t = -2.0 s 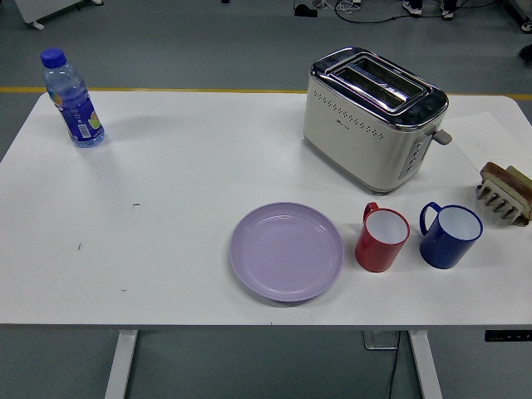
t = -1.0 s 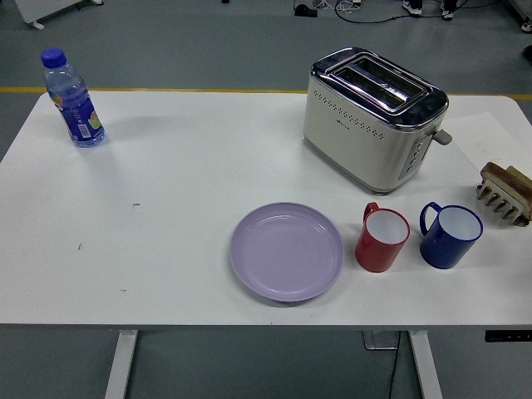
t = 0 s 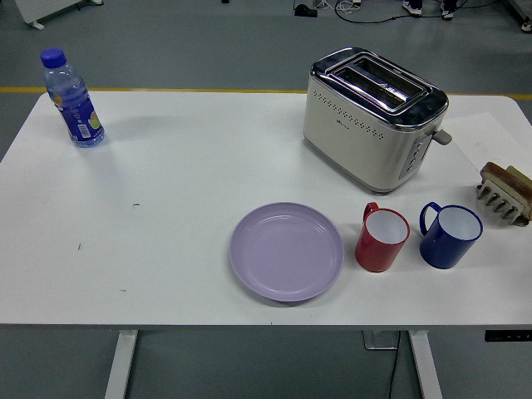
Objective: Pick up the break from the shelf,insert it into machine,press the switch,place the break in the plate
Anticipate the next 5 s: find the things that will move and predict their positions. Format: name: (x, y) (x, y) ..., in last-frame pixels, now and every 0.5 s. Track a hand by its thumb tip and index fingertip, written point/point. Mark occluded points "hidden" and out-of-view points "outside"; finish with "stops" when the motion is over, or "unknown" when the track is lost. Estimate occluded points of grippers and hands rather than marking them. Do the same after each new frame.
five-fingered robot hand: outside outside outside outside outside outside (490, 180)/(513, 133) (479, 188)/(496, 141) (481, 187)/(499, 146) (492, 186)/(502, 156) (506, 174)/(512, 154)

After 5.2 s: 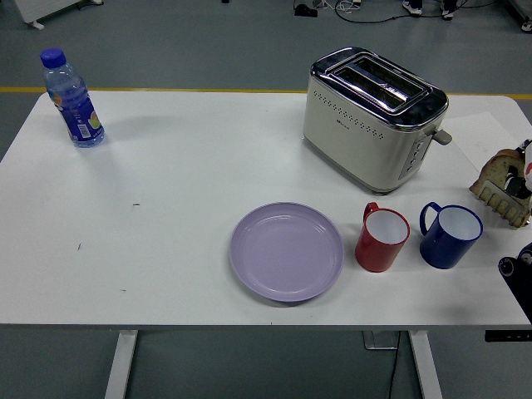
slice of bread: (505, 187) (520, 155) (520, 84) (472, 22) (408, 22) (378, 39) (378, 47) (383, 58) (386, 68) (379, 80) (370, 88)
five-fingered robot hand: (512, 169)/(515, 153) (530, 139)/(530, 125) outside (495, 0)/(499, 0) (427, 4)/(431, 0) (390, 12)/(396, 1) (388, 21)/(394, 6) (393, 34)/(396, 17) (397, 46)/(397, 27) (395, 56)/(395, 26) (390, 56)/(391, 10)

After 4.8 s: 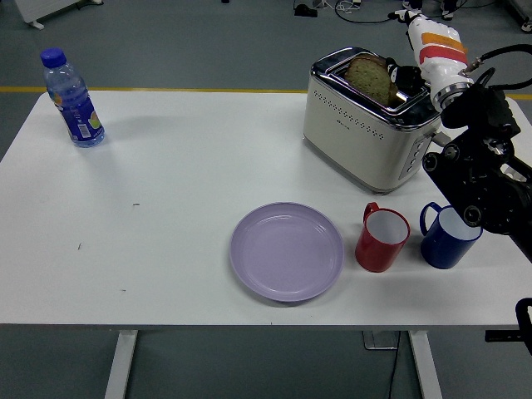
slice of bread: (370, 88) (370, 88) (370, 88) (370, 88) (370, 88) (370, 88) (370, 90) (368, 99) (366, 104) (366, 102) (370, 91)
grey toaster lever: (442, 137) (442, 137) (442, 137) (442, 137) (442, 137) (442, 137) (441, 139) (436, 147) (433, 152) (436, 150) (440, 141)
five-fingered robot hand: (390, 61)/(390, 16) (411, 46)/(422, 9) (465, 52)/(480, 25) (490, 97)/(488, 70) (472, 139)/(463, 127) (457, 144)/(446, 135) (453, 145)/(441, 138) (450, 153)/(439, 146) (445, 156)/(435, 150) (457, 149)/(448, 141) (489, 113)/(490, 92)

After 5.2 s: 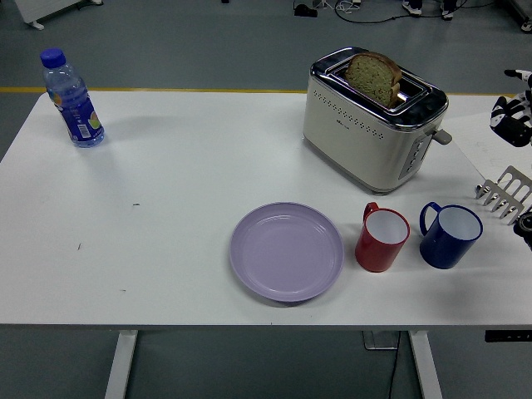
slice of bread: (371, 86) (371, 86) (371, 86) (371, 86) (371, 86) (371, 86) (371, 86) (371, 86) (371, 86) (370, 84) (360, 76)
five-fingered robot hand: (502, 99)/(506, 72) (457, 47)/(492, 3) (374, 47)/(391, 0) (350, 60)/(361, 20) (350, 68)/(363, 33) (361, 72)/(374, 43) (367, 73)/(379, 50) (367, 76)/(382, 54) (367, 78)/(384, 56) (370, 75)/(382, 53) (353, 68)/(360, 48)

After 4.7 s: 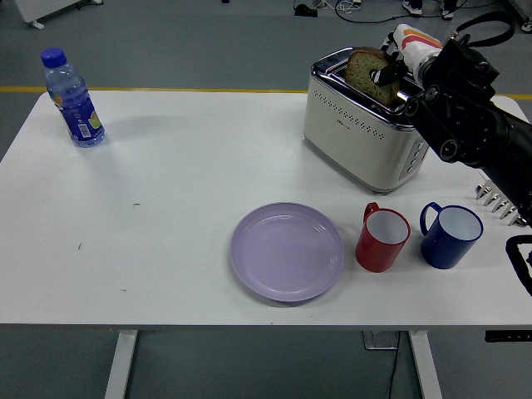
slice of bread: (370, 83) (353, 72) (353, 17) (339, 7) (310, 57) (291, 172) (280, 233) (275, 242) (269, 248) (261, 240) (260, 238)
purple plate: (287, 252) (287, 252) (287, 252) (287, 252) (287, 252) (287, 252) (287, 252) (286, 252) (278, 256) stops
five-fingered robot hand: (372, 74)/(382, 52) (340, 65)/(346, 45) (356, 0)/(364, 0) outside (322, 25)/(329, 22) (296, 148)/(301, 131) (281, 212)/(286, 189) (276, 222)/(281, 199) (273, 228)/(276, 204) (271, 219)/(266, 195) (265, 210)/(256, 185)

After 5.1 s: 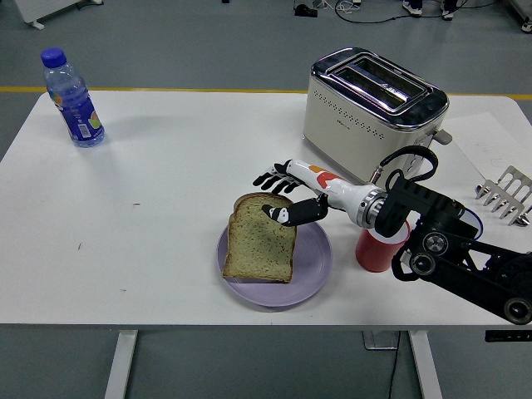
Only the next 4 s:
five-fingered robot hand: (264, 208)/(254, 183) (260, 156)/(252, 125) (385, 36)/(367, 8) outside outside outside outside outside outside

